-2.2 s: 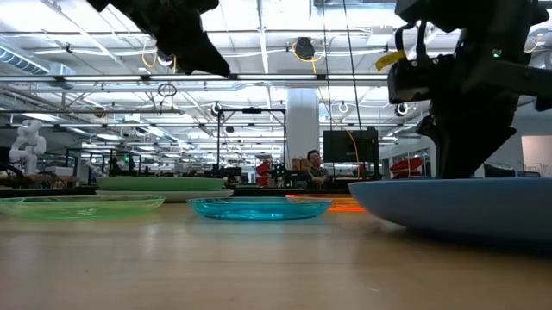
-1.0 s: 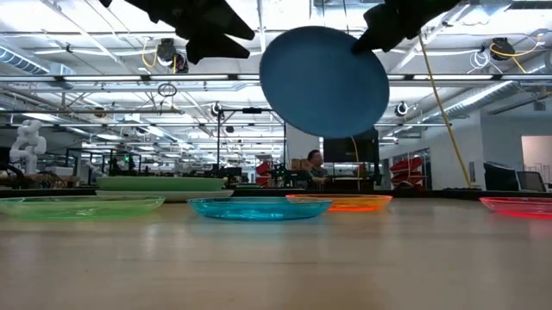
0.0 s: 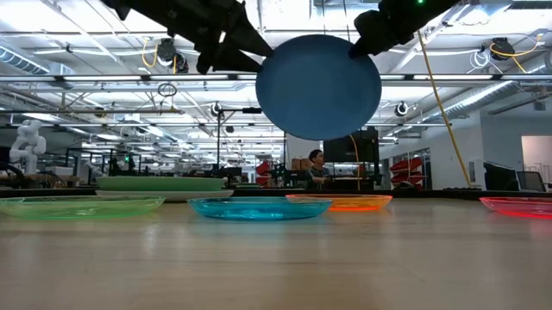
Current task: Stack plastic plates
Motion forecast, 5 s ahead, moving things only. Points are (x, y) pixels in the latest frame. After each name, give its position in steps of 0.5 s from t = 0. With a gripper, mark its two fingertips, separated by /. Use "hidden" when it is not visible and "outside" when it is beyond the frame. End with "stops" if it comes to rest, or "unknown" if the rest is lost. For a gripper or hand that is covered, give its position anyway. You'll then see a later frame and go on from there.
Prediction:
opaque blue plate: (318, 87) (319, 84) (309, 76) (287, 80) (241, 104) (171, 146) (162, 158) (159, 172) stops
robot's left gripper: (262, 69)/(273, 55) (263, 60)/(273, 46) (266, 63)/(275, 52) (267, 63)/(268, 62) (209, 85)/(210, 85) (149, 132)/(150, 132) (140, 139)/(147, 137) (129, 141)/(136, 141) (216, 86)/(217, 79) (212, 68)/(213, 67) (204, 73)/(204, 72)
robot's right gripper: (352, 52)/(352, 52) (352, 53)/(352, 53) (341, 48)/(342, 48) (337, 46)/(343, 46) (336, 43)/(351, 44) (337, 49)/(352, 50) (338, 51)/(353, 52) (340, 58)/(355, 58) (336, 101)/(349, 110) (333, 145)/(351, 155) (375, 176)/(389, 176)

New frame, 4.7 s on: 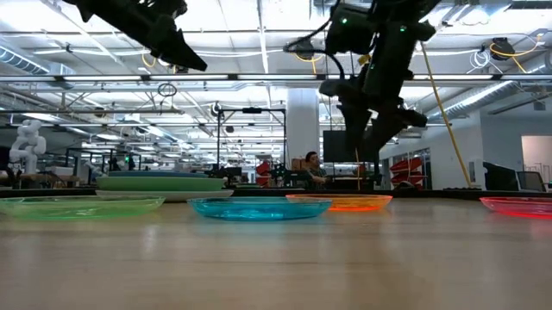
translucent orange plate: (339, 202) (339, 202) (339, 202) (339, 202) (338, 202) (337, 202) (328, 194) (306, 174) (265, 146) (223, 125) (198, 148)
robot's left gripper: (206, 68)/(207, 67) (200, 78)/(200, 77) (195, 85)/(194, 84) (193, 87)/(192, 86) (193, 87)/(193, 86) (193, 87)/(193, 85) (194, 85)/(194, 84) (197, 83)/(197, 81) (206, 69)/(207, 68) (193, 32)/(193, 28) (188, 30)/(188, 26)
robot's right gripper: (351, 157)/(368, 161) (370, 178)/(382, 176) (330, 185)/(333, 182) (338, 199)/(342, 198) (341, 202)/(346, 203) (341, 202)/(346, 203) (341, 200)/(342, 200) (329, 171)/(329, 171) (293, 115)/(293, 115) (242, 123)/(242, 123) (212, 143)/(212, 143)

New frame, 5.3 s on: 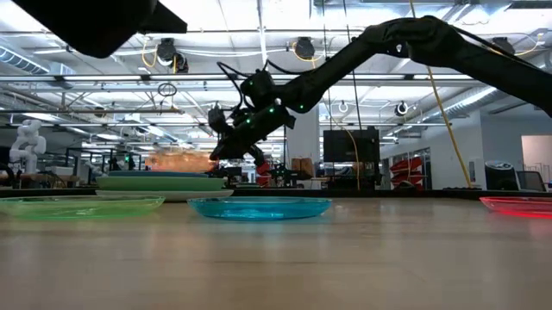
robot's left gripper: (187, 31)/(187, 27) (187, 32)/(187, 28) (188, 48)/(188, 44) (191, 46)/(188, 37) (187, 94)/(183, 84) (155, 157)/(149, 152) (140, 169)/(127, 166) (131, 196)/(114, 197) (131, 201)/(114, 203) (128, 202)/(110, 204) (113, 204)/(106, 204)
robot's right gripper: (210, 157)/(211, 158) (203, 154)/(211, 161) (202, 128)/(208, 134) (233, 100)/(235, 107) (305, 74)/(302, 80) (322, 55)/(318, 60) stops

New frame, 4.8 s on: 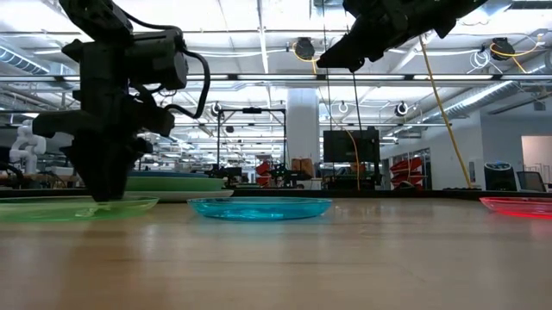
translucent green plate: (70, 208) (66, 200) (67, 200) (115, 165) (156, 152) (161, 154) (159, 157) hidden hidden hidden hidden
robot's left gripper: (116, 204)/(104, 205) (108, 204)/(108, 204) (112, 185)/(111, 185) (148, 136)/(148, 136) (158, 128)/(158, 128) (151, 136)/(151, 136) (142, 136)/(142, 136) (140, 136)/(145, 136) (203, 116)/(206, 113) (230, 62)/(230, 59) (209, 27)/(208, 22)
robot's right gripper: (320, 59)/(317, 64) (320, 59)/(317, 64) (320, 59)/(317, 64) (322, 62)/(319, 67) (323, 64)/(320, 70) (323, 64)/(320, 70) (323, 64)/(320, 70) (323, 66)/(320, 71) (312, 107)/(314, 111) (291, 153)/(295, 158) (257, 118)/(261, 124)

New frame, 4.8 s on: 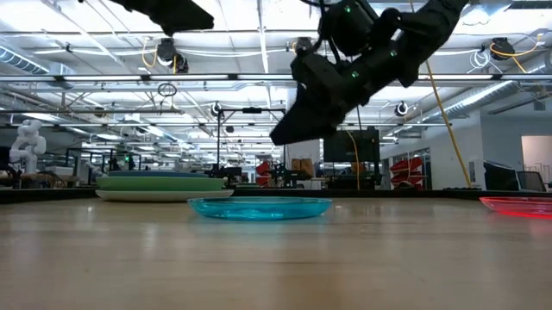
translucent teal plate: (260, 208) (260, 208) (260, 208) (260, 208) (260, 208) (259, 208) (258, 208) (249, 207) (202, 187) (196, 135) (210, 124)
robot's left gripper: (215, 26)/(214, 22) (207, 35)/(206, 30) (205, 27)/(204, 23) (202, 31)/(200, 28) (200, 34)/(199, 31) (200, 34)/(199, 31) (200, 34)/(199, 31) (200, 34)/(199, 31) (200, 34)/(199, 31) (200, 34)/(198, 31) (192, 27)/(191, 25)
robot's right gripper: (270, 138)/(273, 144) (243, 91)/(248, 97) (234, 136)/(239, 139) (261, 173)/(266, 174) (264, 205)/(270, 206) (261, 205)/(265, 205) (260, 203)/(262, 203) (261, 202)/(261, 202) (234, 174)/(234, 174) (230, 143)/(230, 143) (240, 126)/(240, 126)

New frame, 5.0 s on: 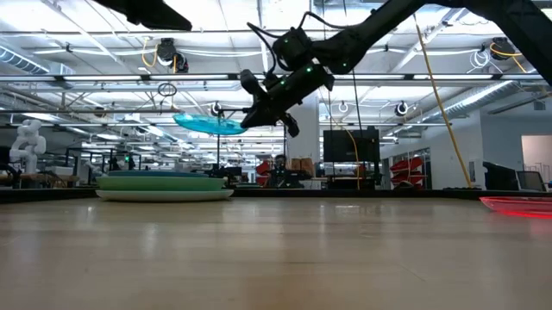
translucent teal plate: (210, 124) (178, 144) (176, 156) (175, 168) hidden hidden hidden hidden hidden hidden hidden
robot's left gripper: (192, 27)/(191, 25) (191, 33)/(189, 31) (189, 38)/(188, 37) (189, 38)/(188, 37) (189, 38)/(188, 37) (189, 38)/(187, 37) (189, 51)/(188, 49) (188, 102)/(189, 101) (183, 154)/(185, 157) (177, 165)/(180, 168) (177, 168)/(180, 171)
robot's right gripper: (240, 126)/(240, 126) (210, 145)/(210, 145) (204, 159)/(204, 159) (203, 158)/(205, 160) (198, 156)/(206, 161) (197, 155)/(205, 162) (213, 143)/(221, 147) (256, 118)/(262, 120) (269, 112)/(274, 117) (262, 97)/(265, 103) (266, 95)/(269, 102)

